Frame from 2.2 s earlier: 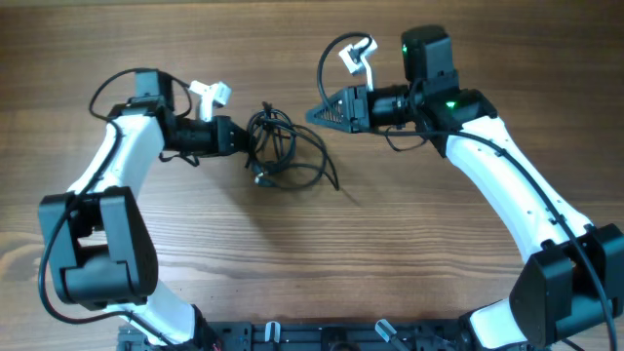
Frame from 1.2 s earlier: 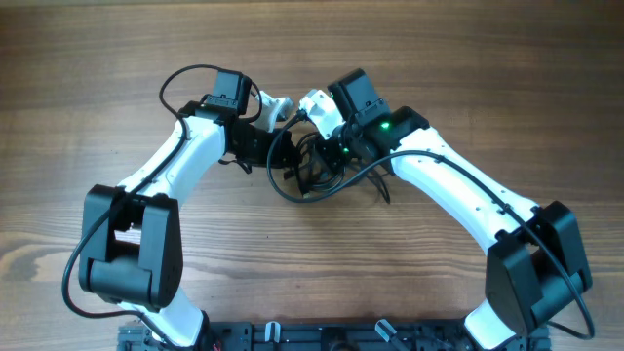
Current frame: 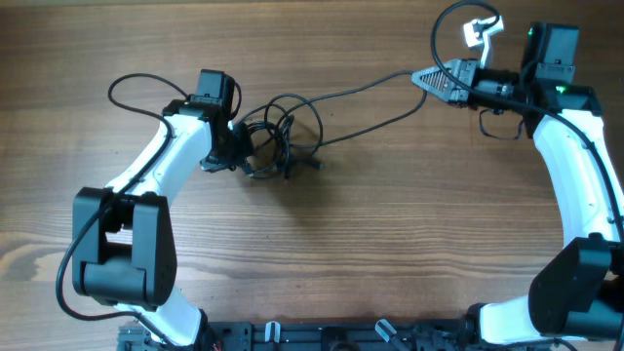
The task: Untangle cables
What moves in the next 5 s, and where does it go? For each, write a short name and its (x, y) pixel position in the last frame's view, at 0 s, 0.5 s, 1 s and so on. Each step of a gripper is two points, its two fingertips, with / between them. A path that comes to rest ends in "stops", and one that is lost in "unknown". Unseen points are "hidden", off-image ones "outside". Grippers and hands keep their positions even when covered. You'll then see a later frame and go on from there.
long thick black cable: (331, 125) (372, 125) (396, 136) (462, 152) (432, 154) (402, 157) (376, 161) (374, 162) (371, 163) (374, 156) (425, 114)
thin black USB cable: (267, 146) (205, 144) (195, 148) (195, 148) (195, 148) (195, 148) (195, 148) (195, 148) (195, 148) (200, 144) (215, 133)
short black cable: (280, 146) (217, 145) (207, 149) (207, 149) (207, 149) (207, 149) (207, 149) (207, 149) (207, 149) (213, 145) (224, 135)
robot's left gripper: (238, 159)/(238, 159) (176, 167)/(176, 167) (177, 173)/(178, 173) (178, 173)/(179, 173) (179, 172)/(179, 171) (179, 172)/(179, 171) (178, 172)/(180, 171) (178, 172)/(180, 171) (178, 172)/(180, 171) (187, 170)/(189, 168) (208, 159)/(210, 158)
robot's right gripper: (416, 77)/(416, 78) (481, 84)/(482, 84) (530, 108)/(531, 109) (606, 111)/(607, 112) (485, 87)/(525, 101) (385, 117)/(419, 115) (324, 174)/(354, 155) (334, 169)/(365, 145) (357, 170)/(369, 160) (369, 167)/(369, 167) (437, 60)/(438, 60)

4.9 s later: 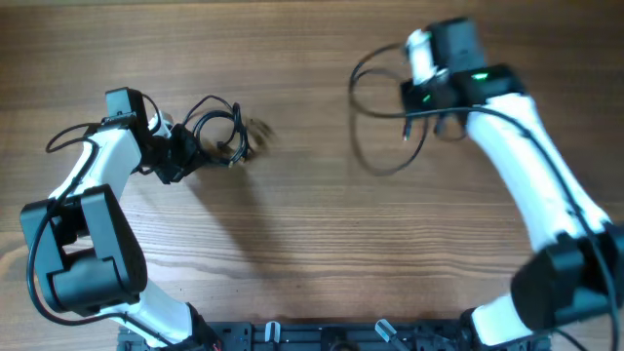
long thick black cable: (405, 122) (507, 84) (525, 103) (542, 123) (546, 125) (561, 135) (568, 141) stops
thin black USB cable: (215, 133) (215, 133) (215, 131) (215, 130) (217, 129) (220, 129) (222, 127) (223, 125) (230, 130) (261, 149) (253, 148)
short black cable: (224, 135) (224, 135) (224, 133) (223, 131) (224, 130) (226, 130) (228, 127) (229, 125) (237, 130) (268, 150) (261, 149)
robot's left gripper: (207, 160)/(209, 158) (208, 159)/(210, 157) (208, 158)/(210, 155) (207, 157)/(210, 153) (222, 155)/(222, 155) (238, 156)/(239, 155) (231, 153)/(246, 144) (208, 130)/(224, 121) (232, 138)/(239, 135) (264, 173)/(269, 171) (248, 142)/(252, 140)
robot's right gripper: (411, 97)/(412, 97) outside (610, 37)/outside (530, 50)/(563, 59) (452, 83)/(484, 85) (506, 113)/(507, 113) (505, 91)/(536, 97) (406, 96)/(431, 102) (353, 119)/(378, 121) (331, 120)/(350, 127) (291, 133)/(310, 135)

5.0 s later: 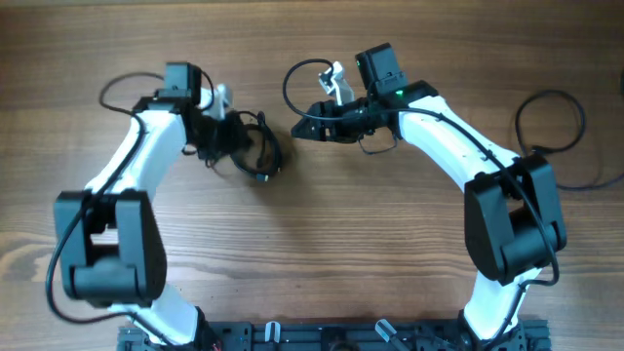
thin black USB cable: (253, 148) (268, 157) (273, 167) (274, 169) (274, 171) (279, 172) (297, 168) (303, 166) (296, 162) (295, 166) (270, 179)
short black cable: (261, 149) (275, 156) (280, 166) (282, 169) (282, 170) (287, 171) (309, 167) (318, 164) (314, 154) (306, 150) (276, 164)
robot's left gripper: (248, 142)/(252, 140) (268, 140)/(273, 138) (280, 150)/(285, 149) (280, 153)/(286, 152) (281, 152)/(285, 152) (280, 152)/(286, 152) (280, 152)/(286, 152) (285, 144)/(291, 143) (297, 129)/(301, 122) (313, 141)/(317, 135) (278, 156)/(278, 156)
robot's right gripper: (291, 133)/(310, 135) (291, 125)/(310, 129) (297, 138)/(305, 142) (303, 150)/(309, 155) (300, 139)/(306, 148) (295, 147)/(297, 150) (315, 147)/(315, 147) (330, 133)/(331, 133) (314, 130)/(314, 130) (309, 117)/(309, 117) (315, 107)/(315, 107)

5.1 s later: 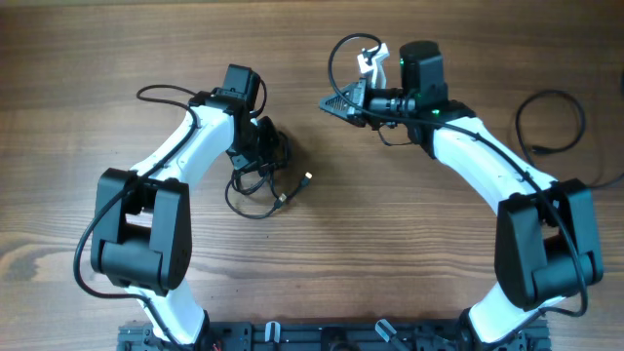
thin black USB cable: (263, 181) (270, 181) (274, 181) (275, 180) (275, 179) (276, 177) (277, 179) (278, 179) (276, 180) (273, 181) (270, 181)
short black cable: (269, 168) (286, 166) (295, 165) (298, 164) (301, 164) (304, 164) (304, 164) (304, 164) (302, 164) (298, 165) (294, 166)
robot's left gripper: (273, 158)/(274, 158) (300, 158)/(301, 158) (305, 160)/(305, 160) (307, 155)/(308, 155) (285, 162)/(301, 157) (285, 146)/(307, 139) (271, 170)/(290, 165) (267, 182)/(283, 178) (278, 174)/(296, 173) (279, 169)/(293, 169) (274, 179)/(282, 178)
robot's right gripper: (320, 105)/(320, 105) (318, 133)/(329, 137) (308, 146)/(308, 146) (336, 122)/(337, 122) (371, 95)/(371, 95) (361, 107)/(361, 107) (335, 135)/(341, 136) (317, 152)/(326, 153) stops

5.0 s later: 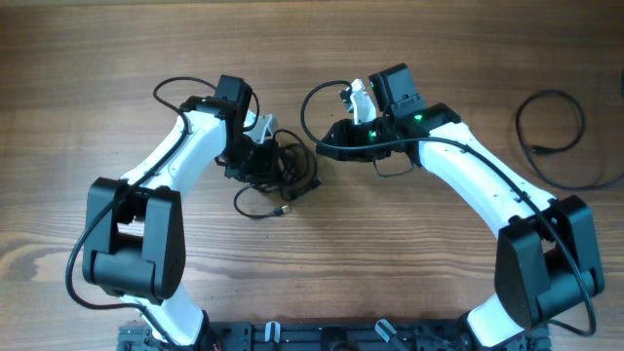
thin black USB cable: (270, 181) (270, 181) (270, 181) (317, 138) (344, 117) (334, 130) (325, 127) (305, 121) (248, 109) (230, 130) (148, 160)
short black cable: (294, 166) (294, 166) (294, 166) (334, 127) (355, 106) (344, 117) (337, 117) (331, 115) (339, 109) (388, 117) (437, 158)
robot's left gripper: (274, 179)/(282, 178) (273, 179)/(280, 178) (274, 179)/(281, 178) (276, 179)/(283, 178) (286, 170)/(300, 168) (300, 150)/(315, 153) (326, 150)/(329, 151) (273, 155)/(274, 155) (169, 160)/(170, 160) (139, 180)/(139, 180) (90, 198)/(90, 197)
robot's right gripper: (317, 150)/(329, 151) (311, 157)/(325, 157) (304, 162)/(319, 161) (326, 147)/(327, 147) (348, 112)/(348, 112) (341, 108)/(341, 108) (337, 112)/(337, 112) (343, 110)/(343, 110) (402, 100)/(402, 100) (490, 101)/(491, 101) (521, 118)/(521, 118)

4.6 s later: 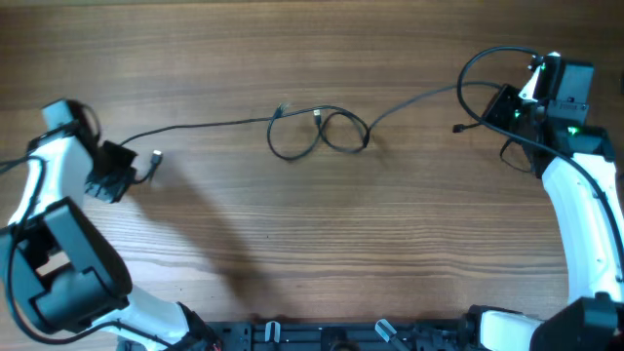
thin black USB cable: (226, 135) (129, 166) (148, 164) (164, 172) (168, 176) (168, 176) (168, 176) (168, 176) (168, 176) (168, 173) (169, 166)
short black cable: (398, 119) (447, 168) (432, 170) (406, 177) (406, 175) (407, 153) (435, 112) (497, 88) (501, 94) (511, 94) (521, 88)
robot's left gripper: (132, 182)/(132, 182) (86, 198)/(86, 197) (133, 163)/(133, 162) (185, 154)/(202, 126) (185, 158)/(206, 125) (186, 163)/(207, 128) (186, 163)/(208, 127) (189, 163)/(214, 129) (226, 144)/(226, 144) (160, 131)/(171, 118) (163, 155)/(163, 155)
robot's right gripper: (500, 103)/(501, 103) (537, 122)/(537, 122) (482, 116)/(483, 116) (430, 132)/(442, 136) (420, 146)/(444, 151) (431, 135)/(432, 135) (480, 16)/(481, 16) (523, 43)/(536, 41) (446, 56)/(492, 56) (407, 84)/(445, 94) (367, 99)/(407, 103)

